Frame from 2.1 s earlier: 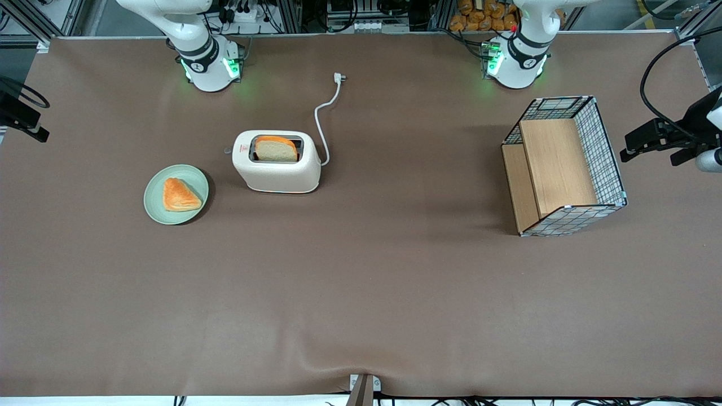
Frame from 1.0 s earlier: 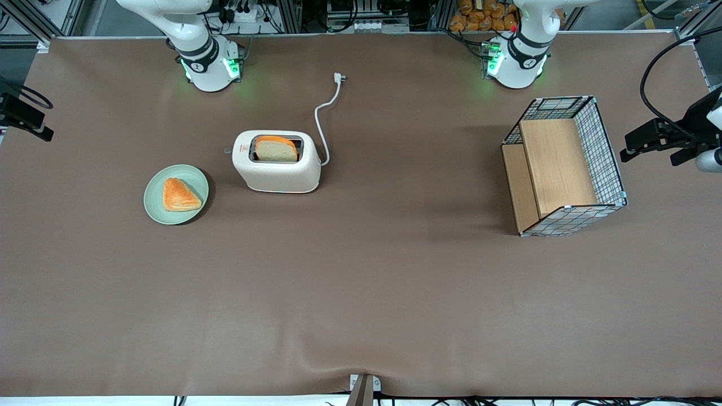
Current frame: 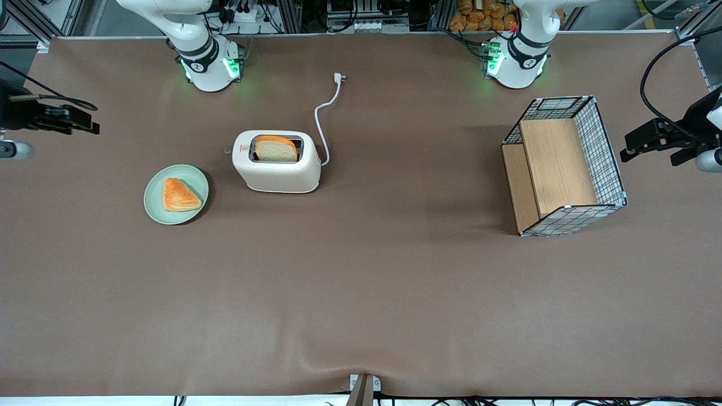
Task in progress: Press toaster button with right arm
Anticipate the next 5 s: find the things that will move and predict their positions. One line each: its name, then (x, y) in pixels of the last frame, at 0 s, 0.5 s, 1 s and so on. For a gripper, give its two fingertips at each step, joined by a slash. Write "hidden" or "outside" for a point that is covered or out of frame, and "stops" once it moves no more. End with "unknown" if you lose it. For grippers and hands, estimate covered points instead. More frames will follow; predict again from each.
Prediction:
gripper: (72, 130)/(99, 129) (114, 123)/(115, 123) (148, 122)/(148, 121) (168, 129)/(168, 129) (190, 138)/(191, 138) (206, 144)/(206, 144) (221, 149)/(221, 149) (223, 149)/(223, 149) (225, 150)/(225, 150) (227, 152)/(227, 152) (230, 155)/(230, 156)

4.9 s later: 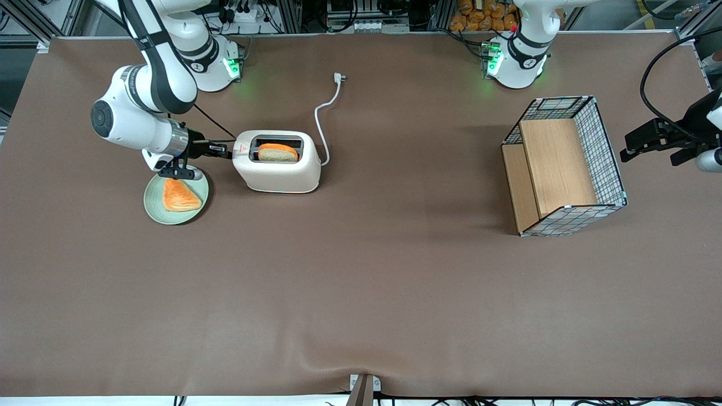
gripper: (229, 155)/(230, 155) (230, 157)/(230, 157) (231, 158)/(232, 158) (233, 160)/(233, 160) (233, 161)/(233, 161) (233, 161)/(233, 161) (233, 161)/(233, 161) (232, 159)/(232, 159) (220, 162)/(220, 162) (161, 167)/(172, 165) (91, 170)/(124, 165)

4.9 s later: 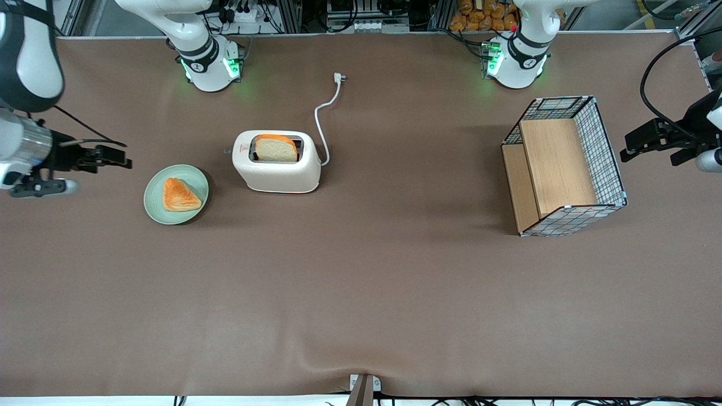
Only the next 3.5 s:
gripper: (98, 169)/(130, 165) (26, 160)/(71, 155) outside/(33, 147) outside/(20, 118) outside/(28, 115) outside/(31, 122) stops

